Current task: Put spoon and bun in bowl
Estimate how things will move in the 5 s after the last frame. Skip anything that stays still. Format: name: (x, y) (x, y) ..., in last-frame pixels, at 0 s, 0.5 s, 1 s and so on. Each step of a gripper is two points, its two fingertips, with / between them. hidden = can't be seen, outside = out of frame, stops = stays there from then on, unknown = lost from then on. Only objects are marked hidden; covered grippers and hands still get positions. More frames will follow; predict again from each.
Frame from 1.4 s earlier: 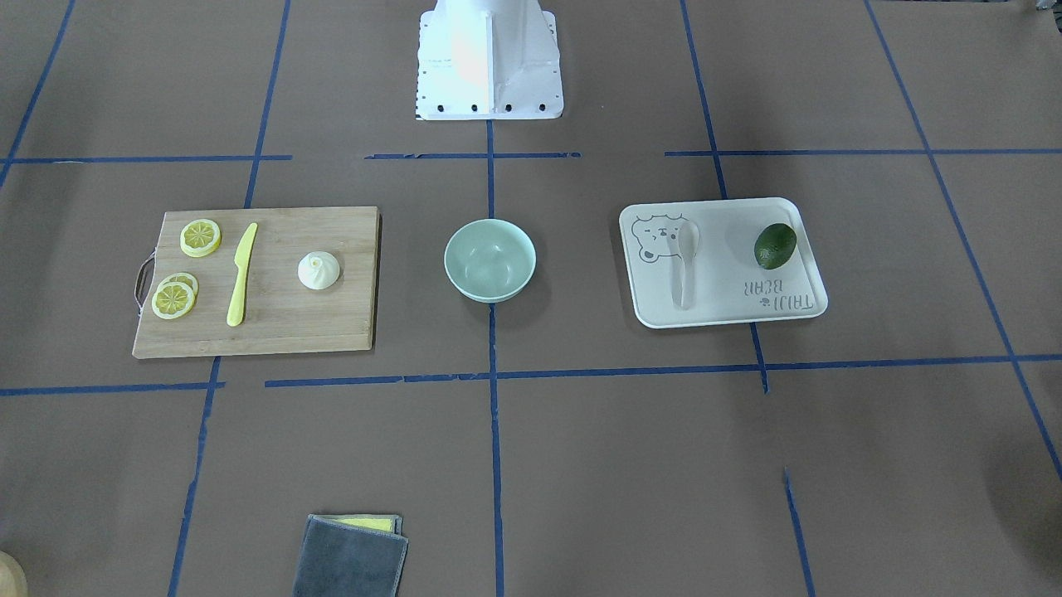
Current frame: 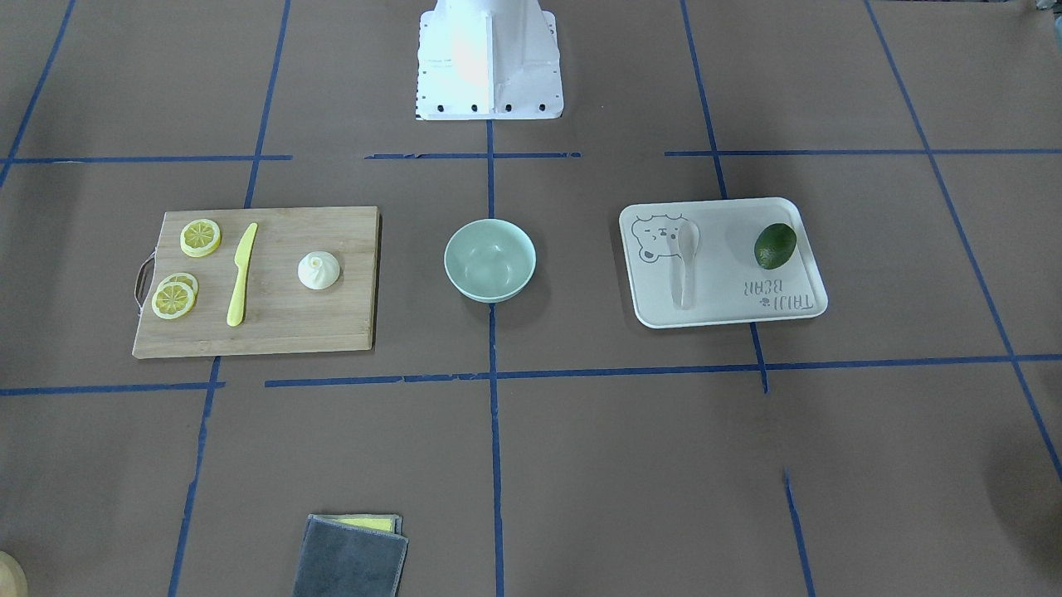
white spoon: (685, 259) (685, 259) (685, 259) (685, 259) (685, 259) (685, 259) (685, 259) (685, 260) (685, 263) (656, 264) (614, 264)
robot's left gripper: outside outside/(1037, 224) (973, 273)/(905, 237) (868, 277)/(805, 257) (756, 275)/(700, 263) (711, 282)/(660, 274) (703, 280)/(658, 275) (698, 281)/(666, 277) (688, 281)/(679, 279) (679, 273)/(669, 273) (615, 281)/(605, 284)

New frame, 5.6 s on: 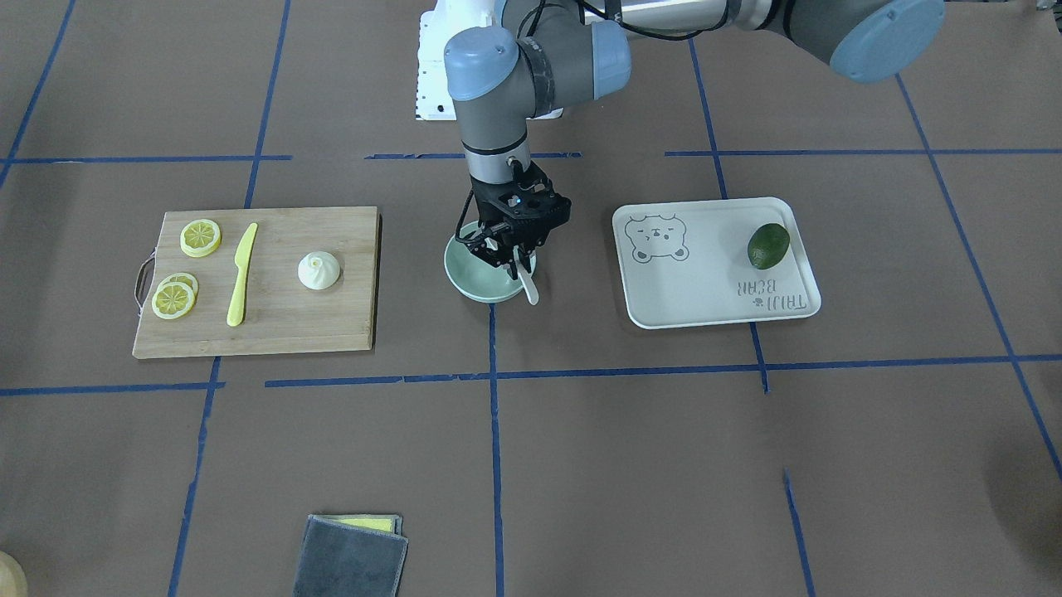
white bun: (319, 270) (319, 270) (319, 270) (319, 270) (319, 270) (319, 270) (319, 270) (327, 269) (348, 267) (370, 265) (411, 257)
robot's left gripper: (524, 273)/(515, 278) (559, 257)/(511, 270) (642, 244)/(573, 233) (878, 288)/(796, 261) outside/(1021, 243) outside outside stops
robot's right gripper: outside outside outside outside (90, 254)/(14, 289) (214, 238)/(145, 266) (313, 235)/(250, 253) (335, 244)/(278, 257) (340, 259)/(295, 269) (334, 266)/(324, 269) (422, 246)/(412, 247)

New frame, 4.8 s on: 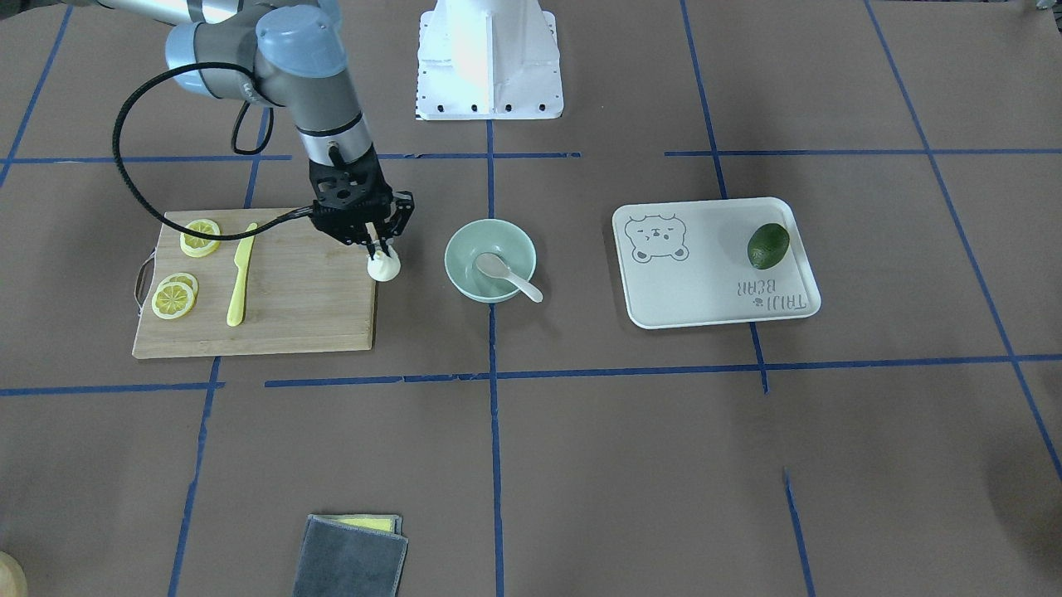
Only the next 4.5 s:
white bun: (383, 264) (460, 246) (475, 248) (483, 253) stops
robot's right gripper: (385, 257)/(375, 259) (467, 238)/(456, 239) (502, 225)/(444, 230) (453, 243)/(388, 253) (287, 293)/(213, 316) (2, 284)/outside outside outside stops

